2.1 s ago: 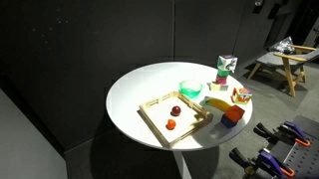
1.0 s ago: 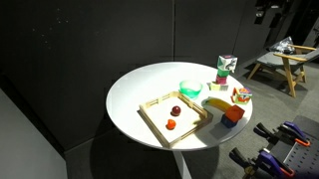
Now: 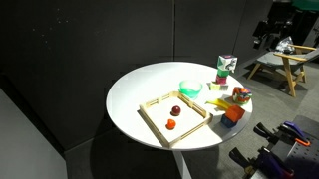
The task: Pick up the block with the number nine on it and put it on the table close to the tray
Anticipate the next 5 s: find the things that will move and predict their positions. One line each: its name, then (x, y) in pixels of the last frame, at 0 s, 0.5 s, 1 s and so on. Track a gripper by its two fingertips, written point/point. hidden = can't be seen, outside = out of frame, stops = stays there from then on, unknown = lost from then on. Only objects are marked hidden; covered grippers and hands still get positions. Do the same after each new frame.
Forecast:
gripper: (272, 49)/(257, 50) (266, 62)/(249, 62) (263, 72)/(246, 74) (261, 74)/(245, 76) (261, 75)/(245, 76) (258, 80)/(243, 81) (255, 85)/(239, 85) (251, 86)/(236, 87) (250, 88)/(235, 89) (251, 90)/(236, 91) (250, 92)/(237, 93)

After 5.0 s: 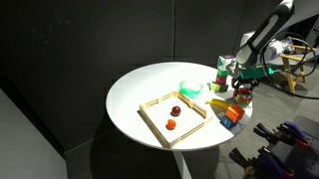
multicolored number block: (243, 96) (243, 96) (243, 93) (239, 89) (236, 86) (234, 88) (231, 89) (228, 90) (225, 91) (221, 92) (220, 92)
gripper: (250, 92)/(237, 93) (247, 92)/(238, 93) (249, 88)/(241, 89) (245, 82)/(238, 84) (239, 82)/(233, 85) (234, 84)/(230, 87) (232, 84)/(229, 88) (232, 85)/(229, 88) (226, 86)/(224, 90) (222, 87)/(221, 91) (219, 88)/(220, 92)

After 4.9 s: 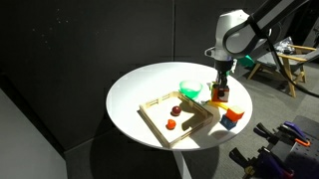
multicolored number block: (220, 92) (219, 92) (218, 92) (217, 96) (216, 100) (216, 104) (216, 108) stops
gripper: (220, 87)/(221, 92) (218, 87)/(221, 92) (216, 87)/(220, 92) (215, 92)/(219, 97) (215, 96)/(218, 101) (214, 96)/(219, 102) (213, 93)/(220, 103) (212, 91)/(220, 101) (217, 87)/(223, 98) (225, 86)/(225, 97) (231, 88)/(225, 97)

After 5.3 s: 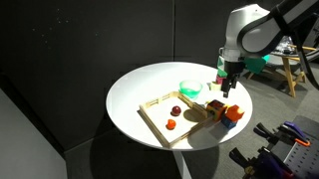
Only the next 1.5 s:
gripper: (233, 88)/(226, 97) (236, 85)/(228, 93) (240, 78)/(231, 85) (242, 71)/(233, 78)

